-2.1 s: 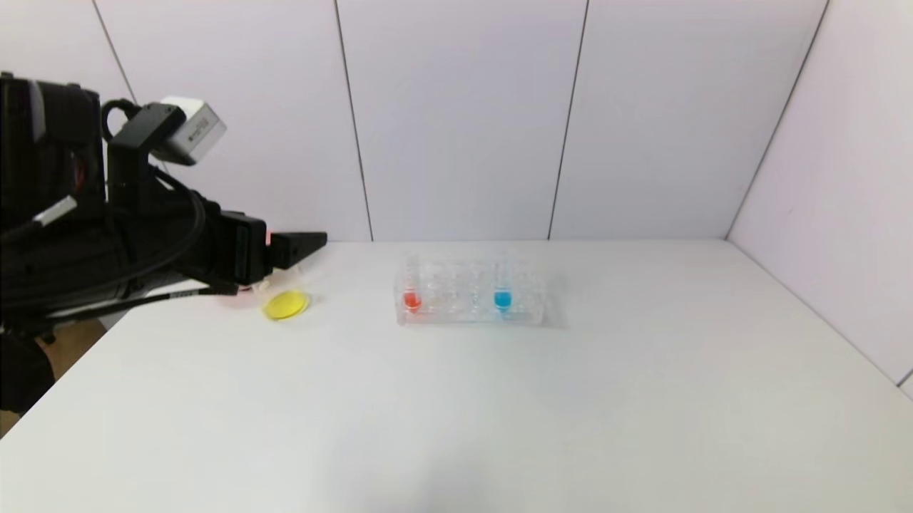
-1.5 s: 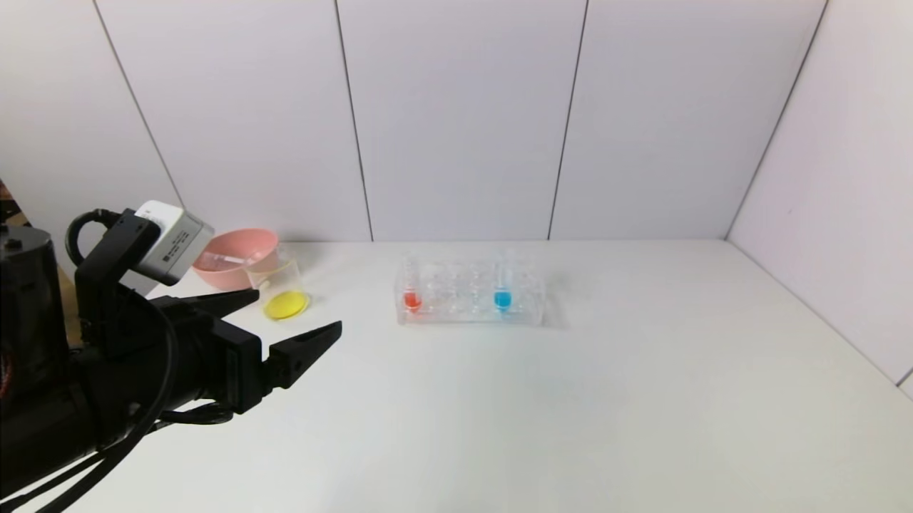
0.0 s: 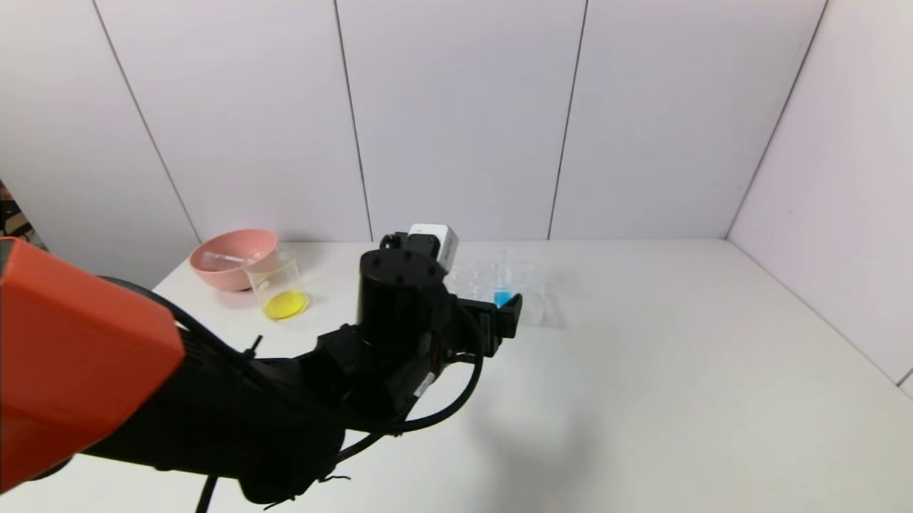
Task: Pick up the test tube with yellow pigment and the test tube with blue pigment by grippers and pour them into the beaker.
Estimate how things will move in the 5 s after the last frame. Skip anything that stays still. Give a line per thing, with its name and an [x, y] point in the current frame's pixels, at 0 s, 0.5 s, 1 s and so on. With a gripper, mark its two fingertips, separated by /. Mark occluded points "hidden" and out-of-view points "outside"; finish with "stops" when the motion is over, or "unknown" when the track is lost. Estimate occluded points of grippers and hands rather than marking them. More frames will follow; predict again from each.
test tube with blue pigment: [502, 284] hidden hidden hidden hidden hidden hidden hidden hidden hidden [342, 167]
robot's left gripper: [445, 289]/[516, 298] [468, 277]/[533, 285] [471, 269]/[532, 275] [466, 261]/[525, 266] [472, 259]/[527, 264] [496, 259]/[512, 260] [499, 255]/[513, 256] [511, 239]/[526, 241] [514, 218]/[530, 220] [475, 180]/[492, 181] [345, 149]/[362, 149]

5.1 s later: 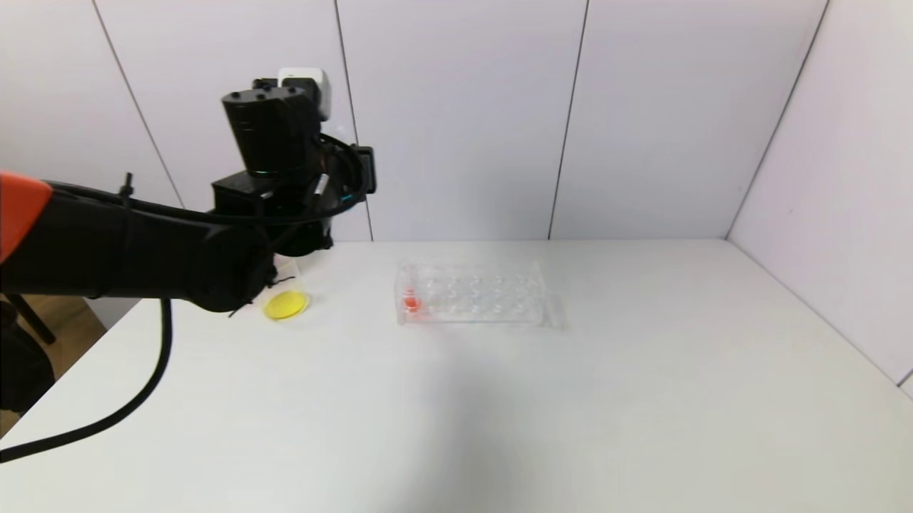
test tube with blue pigment: [342, 167] [262, 171] [215, 178] [169, 191] [123, 204] [127, 209] [151, 216] [159, 223] [176, 233] [192, 242] [200, 240]
robot's left gripper: [329, 148]/[346, 147] [248, 150]/[266, 149] [205, 161]/[223, 160] [137, 186]/[154, 184] [120, 188]/[136, 187] [130, 191]/[145, 191] [165, 201]/[175, 207] [177, 205]/[182, 214] [196, 224]/[199, 235] [213, 231]/[215, 243] [218, 230]/[220, 242]

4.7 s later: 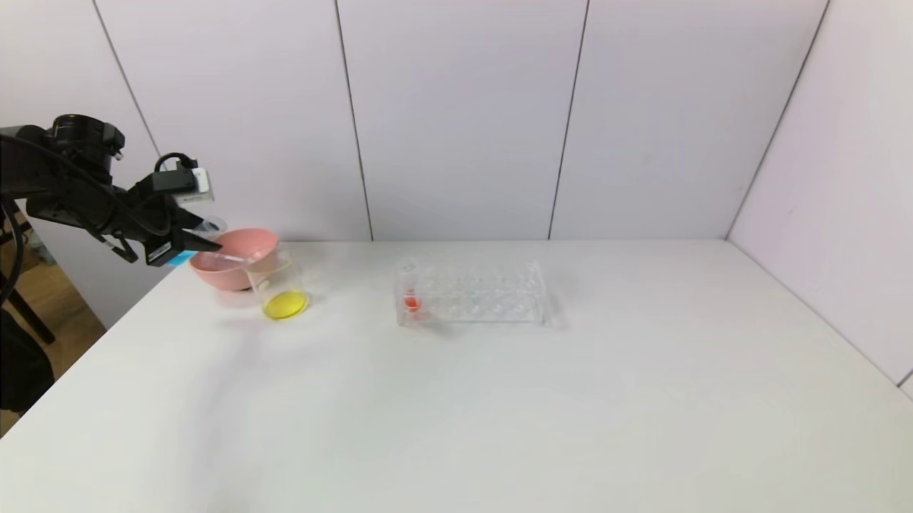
test tube with blue pigment: [195, 242] [201, 239] [204, 236] [211, 235] [216, 235] [213, 233] [216, 233] [222, 235] [227, 238] stops
robot's left gripper: [214, 232]/[217, 244] [218, 228]/[220, 240] [226, 229]/[229, 241] [228, 230]/[230, 242] [233, 229]/[235, 241] [233, 228]/[235, 241] [231, 230]/[232, 243] [234, 233]/[234, 246] stops

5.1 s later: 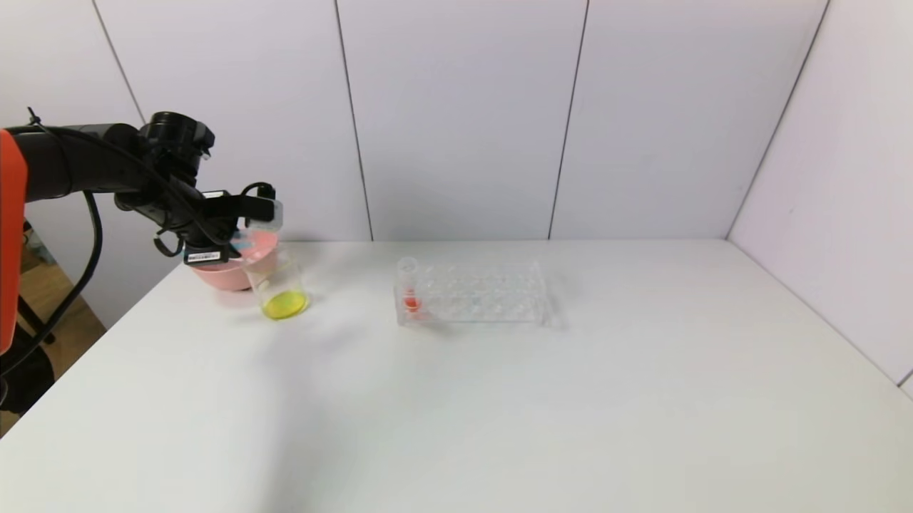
test tube with blue pigment: [230, 238] [233, 239] [235, 240] [235, 241] [235, 241] [235, 241] [235, 242] [228, 239] [210, 230] [206, 226] [203, 222]
robot's left gripper: [238, 238]/[238, 251] [240, 238]/[239, 251] [239, 238]/[238, 251] [238, 239]/[237, 251] [237, 239]/[236, 252] [237, 239]/[236, 252] [236, 241]/[235, 253] [234, 240]/[233, 253] [209, 224]/[212, 237] [200, 191]/[212, 199] [214, 204]/[226, 207]

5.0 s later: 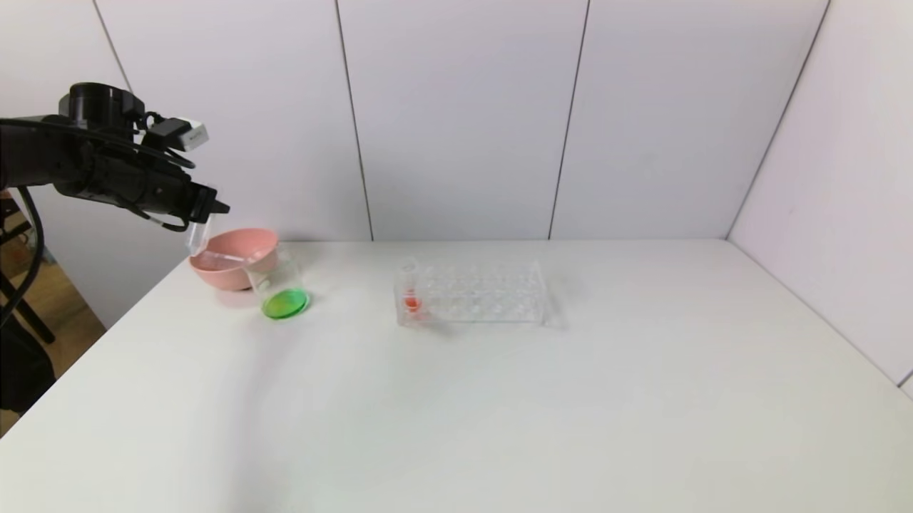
test tube with blue pigment: [203, 222] [213, 235] [214, 238] [217, 223] [225, 209] [233, 213] [235, 221] [231, 255] stops
robot's left gripper: [214, 204]/[226, 207] [218, 218]/[229, 221] [221, 222]/[232, 224] [221, 206]/[233, 207] [226, 194]/[238, 195] [233, 198]/[245, 198] [234, 200]/[250, 201] [220, 200]/[263, 201] [206, 177]/[255, 180] [133, 81]/[199, 87] outside

